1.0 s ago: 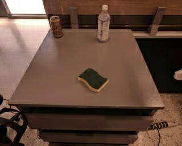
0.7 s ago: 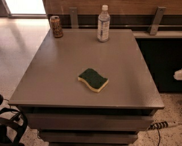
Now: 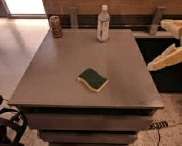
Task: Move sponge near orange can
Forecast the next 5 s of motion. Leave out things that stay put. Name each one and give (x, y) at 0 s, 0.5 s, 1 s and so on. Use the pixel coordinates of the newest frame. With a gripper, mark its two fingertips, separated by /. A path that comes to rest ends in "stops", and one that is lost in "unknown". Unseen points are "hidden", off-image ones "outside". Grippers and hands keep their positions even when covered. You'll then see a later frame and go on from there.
green and yellow sponge: (93, 80) (93, 80) (93, 80) (93, 80) (93, 80) (93, 80) (93, 80) (92, 81) (91, 82) (90, 80) (89, 78)
white and yellow robot gripper: (148, 67)/(161, 23) (136, 74)/(149, 32) (124, 81)/(136, 41) (115, 88)/(126, 49) (109, 95)/(120, 55) (102, 97)/(111, 57) (96, 97)/(104, 62) (91, 95)/(98, 67) (86, 94)/(92, 72) (86, 90)/(91, 71) (86, 87)/(91, 70)

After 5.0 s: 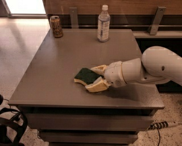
green and yellow sponge: (89, 78) (90, 61) (90, 36) (85, 31) (76, 29) (74, 30) (72, 29) (70, 29) (69, 29) (69, 29) (67, 30)
white and yellow robot gripper: (86, 87)/(91, 70) (87, 70)/(92, 54) (87, 42)/(93, 31) (82, 36)/(88, 26) (73, 34)/(80, 25) (70, 35)/(77, 26) (68, 35)/(75, 26) (67, 35)/(74, 25) (65, 34)/(72, 25) (65, 35)/(72, 26) (63, 37)/(71, 26)

